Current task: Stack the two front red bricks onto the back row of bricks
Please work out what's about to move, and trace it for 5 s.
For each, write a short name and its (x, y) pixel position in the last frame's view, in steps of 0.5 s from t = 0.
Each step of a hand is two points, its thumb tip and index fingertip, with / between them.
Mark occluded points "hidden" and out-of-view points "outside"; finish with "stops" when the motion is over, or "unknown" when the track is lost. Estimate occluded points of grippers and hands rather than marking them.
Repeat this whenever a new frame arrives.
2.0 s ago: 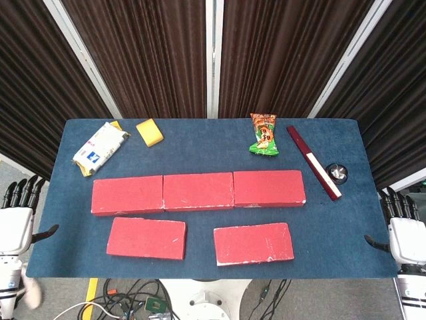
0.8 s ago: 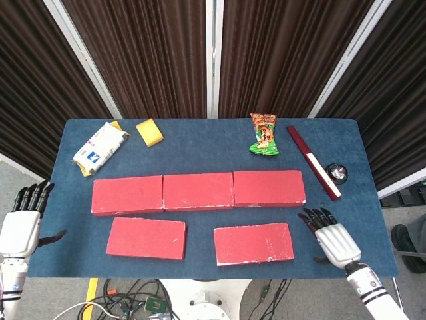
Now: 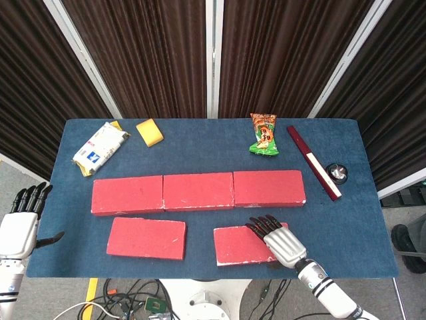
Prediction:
red brick: (254, 244) (254, 244) (252, 242) (252, 241) (252, 230) (244, 208) (229, 191) (223, 186) stops
right hand: (268, 265)/(246, 225) (259, 265)/(240, 225) (257, 264)/(237, 222) (257, 262)/(237, 219) (257, 251)/(238, 207) (248, 230)/(229, 186) (233, 212)/(214, 171) (226, 206)/(209, 166) stops

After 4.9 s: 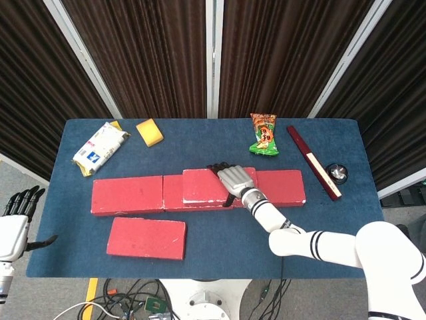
left hand: (57, 235)/(45, 189) (57, 235)/(45, 189) (57, 235)/(45, 189) (59, 236)/(49, 189) (83, 243)/(82, 195) (120, 258)/(131, 211) (145, 263)/(160, 219) (151, 261)/(166, 217) (151, 261)/(165, 217) (149, 260)/(164, 216) (149, 257)/(161, 213)
right hand: (223, 206)/(206, 167) (222, 206)/(205, 166) (221, 206)/(204, 166) (223, 204)/(205, 162) (255, 194)/(242, 146) (285, 190)/(279, 139) (292, 192)/(289, 140) (293, 193)/(290, 141) (293, 193)/(290, 142) (293, 192)/(291, 141) (296, 191)/(296, 139)

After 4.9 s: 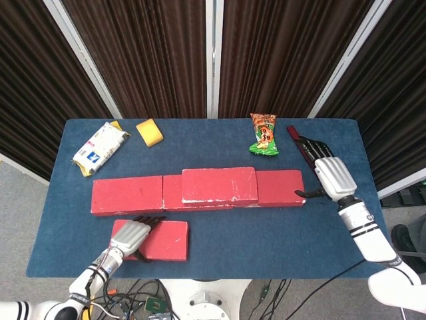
red brick: (149, 240) (129, 217) (116, 198) (125, 191) (132, 189) (140, 190) (143, 189) stops
left hand: (152, 261)/(166, 217) (134, 238)/(142, 194) (123, 219)/(128, 174) (131, 210)/(139, 168) (136, 208)/(147, 167) (144, 208)/(154, 166) (147, 206)/(157, 165) stops
right hand: (295, 191)/(294, 139) (302, 191)/(304, 139) (307, 192)/(310, 139) (304, 193)/(306, 139) (305, 193)/(306, 140) (306, 193)/(308, 141) stops

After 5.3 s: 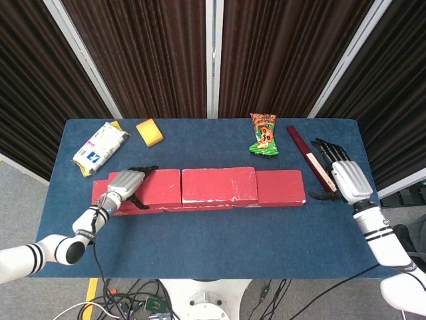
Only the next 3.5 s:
left hand: (149, 207)/(158, 167) (149, 208)/(159, 167) (150, 208)/(160, 167) (151, 208)/(160, 168) (152, 208)/(162, 167) (153, 208)/(163, 168) (154, 207)/(165, 166) (156, 208)/(168, 165)
right hand: (309, 193)/(311, 141) (308, 193)/(310, 141) (309, 193)/(312, 141) (310, 193)/(313, 141) (310, 193)/(314, 141) (312, 192)/(316, 141) (313, 191)/(318, 140) (315, 191)/(322, 139)

